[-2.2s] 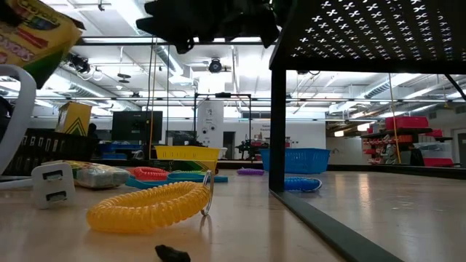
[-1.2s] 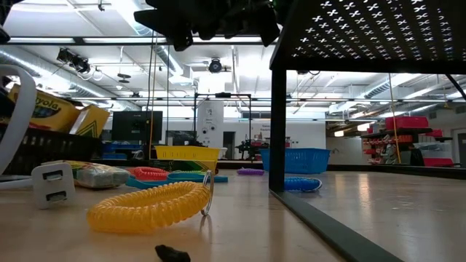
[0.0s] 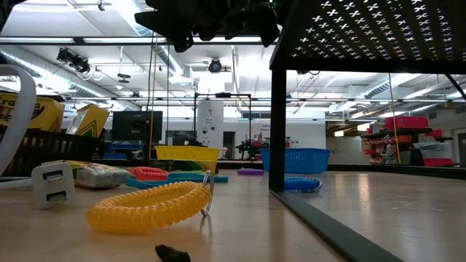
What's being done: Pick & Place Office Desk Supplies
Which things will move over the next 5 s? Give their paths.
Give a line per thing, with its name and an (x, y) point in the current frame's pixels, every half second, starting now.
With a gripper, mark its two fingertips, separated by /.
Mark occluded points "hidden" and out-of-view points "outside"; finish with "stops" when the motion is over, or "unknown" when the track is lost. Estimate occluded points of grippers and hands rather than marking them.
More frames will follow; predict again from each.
yellow and green Crayola crayon box: (26, 128) (26, 128) (26, 128) (30, 130) (35, 133) (36, 131) (39, 129) stops
yellow and green Crayola crayon box: (81, 132) (81, 132) (81, 132) (81, 132) (82, 132) (77, 132) (70, 132) stops
robot's left gripper: (9, 61)/outside outside outside outside outside outside (15, 139)/(15, 139) (55, 67)/(55, 67) outside outside (107, 0)/outside
robot's right gripper: outside/(136, 13) outside/(137, 13) outside/(136, 16) (144, 1)/(137, 15) (144, 1)/(137, 14) outside/(134, 11) outside/(133, 11) (155, 60)/(152, 66) (181, 133)/(176, 130) (188, 166)/(181, 156) (180, 140)/(176, 134)

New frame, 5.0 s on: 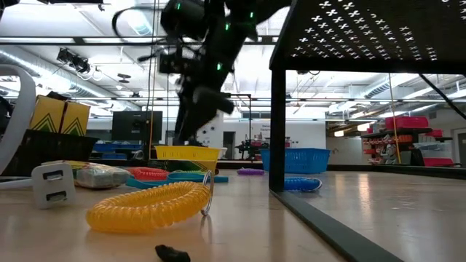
yellow and green Crayola crayon box: (182, 167) (182, 167) (182, 167) (177, 167) (174, 167) (166, 167) (156, 167) (156, 167) (156, 167) (158, 165) (161, 161)
robot's right gripper: (180, 136)/(177, 130) (218, 141)/(218, 141) (218, 160)/(218, 160) (198, 154)/(198, 154) (207, 154)/(207, 154) (200, 159)/(200, 159) (176, 152)/(176, 152) (184, 153)/(173, 144) (173, 155)/(164, 146) (172, 168)/(167, 160) (171, 154)/(171, 154)

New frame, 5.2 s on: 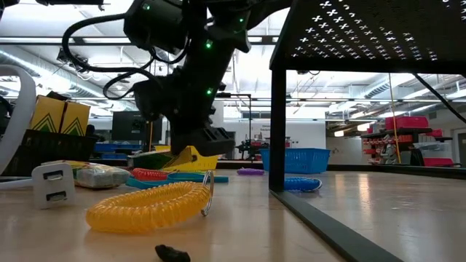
yellow and green Crayola crayon box: (162, 159) (172, 132) (167, 109) (164, 92) (163, 79) (162, 68) (161, 68) (159, 68) (158, 67) (159, 61) (163, 60)
robot's left gripper: (107, 2)/outside (106, 6)/outside (97, 27)/(99, 10) outside outside (133, 50)/(124, 21) (145, 65)/(136, 36) (157, 75)/(145, 40) (164, 91)/(149, 62) (166, 74)/(157, 63) (175, 73)/(168, 68)
robot's right gripper: (174, 148)/(174, 148) (184, 121)/(184, 121) (184, 90)/(184, 90) (176, 83)/(176, 83) (175, 54)/(175, 54) (184, 52)/(184, 52) (182, 50)/(182, 50) (181, 49)/(181, 49) (178, 47)/(178, 47) (176, 41)/(174, 39) (168, 4)/outside

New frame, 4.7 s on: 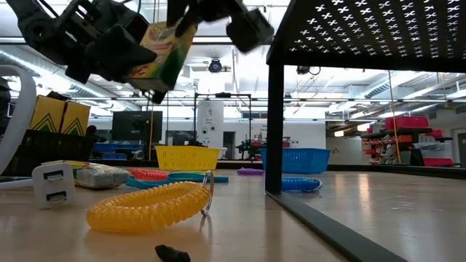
yellow and green Crayola crayon box: (161, 57) (165, 63) (161, 67) (162, 68) (116, 51) (69, 29) (42, 8) (22, 1) (25, 0) (25, 6) (20, 23)
robot's left gripper: (171, 69)/(162, 60) (171, 75)/(166, 71) (166, 79)/(161, 78) (170, 74)/(167, 72) (128, 66)/(120, 61) (42, 38)/(20, 26) (66, 26)/(50, 16) outside (47, 0)/outside (47, 6)/outside (38, 47)/(21, 37)
robot's right gripper: (175, 28)/(169, 19) outside (196, 10)/(195, 19) (196, 11)/(194, 22) (196, 7)/(193, 19) outside/(190, 8) outside outside outside outside (58, 3)/(69, 23)

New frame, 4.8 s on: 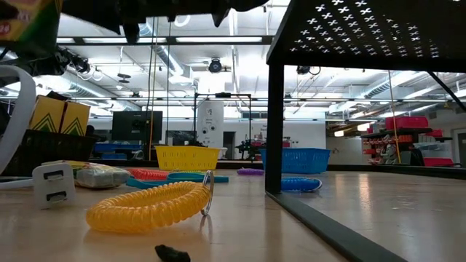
yellow and green Crayola crayon box: (71, 132) (69, 132) (67, 132) (69, 132) (70, 132) (74, 133) (79, 133) stops
yellow and green Crayola crayon box: (20, 16) (19, 34) (17, 49) (12, 54) (7, 59) (9, 73) (23, 100) (11, 116) stops
robot's left gripper: (41, 25)/(23, 13) (28, 67)/(10, 58) (11, 59)/outside (17, 48)/outside outside (7, 95)/outside (13, 116)/(0, 111) (40, 110)/(7, 93) (34, 89)/(12, 78) outside outside
robot's right gripper: outside outside/(88, 10) (104, 6)/(106, 23) (118, 4)/(118, 22) outside/(133, 9) outside/(141, 17) outside/(142, 18) outside/(142, 18) (147, 2)/(142, 20) (155, 19)/(152, 27) (161, 20)/(161, 21)

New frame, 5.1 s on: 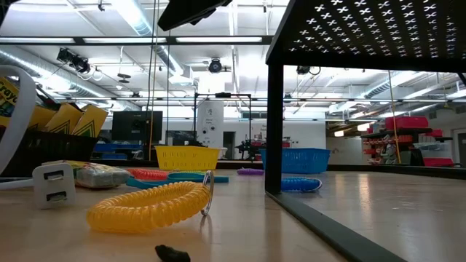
yellow and green Crayola crayon box: (49, 132) (55, 132) (62, 133) (68, 133) (75, 134) (93, 131) (129, 135) (165, 137) (199, 137) (207, 137) (208, 140)
yellow and green Crayola crayon box: (81, 133) (82, 133) (88, 134) (93, 134) (99, 135) (116, 132) (148, 135) (182, 137) (215, 138) (223, 138) (223, 142)
yellow and green Crayola crayon box: (11, 116) (22, 128) (29, 130) (36, 131) (44, 133) (69, 131) (108, 133) (146, 135) (182, 136) (191, 135) (193, 138)
black plastic basket: (42, 153) (42, 153) (47, 154) (51, 154) (55, 155) (74, 153) (107, 155) (146, 155) (186, 156) (195, 153) (195, 155)
robot's left gripper: outside outside outside outside outside (50, 159)/(50, 159) (96, 152)/(96, 152) (134, 151)/(134, 151) (170, 155)/(170, 155) (183, 149)/(183, 149) (183, 148)/(183, 148)
robot's right gripper: (162, 21)/(162, 21) (162, 23)/(162, 24) (162, 23)/(162, 23) (163, 24)/(163, 24) (170, 30)/(170, 30) (172, 34)/(172, 34) (198, 46)/(198, 46) (206, 47)/(206, 47) stops

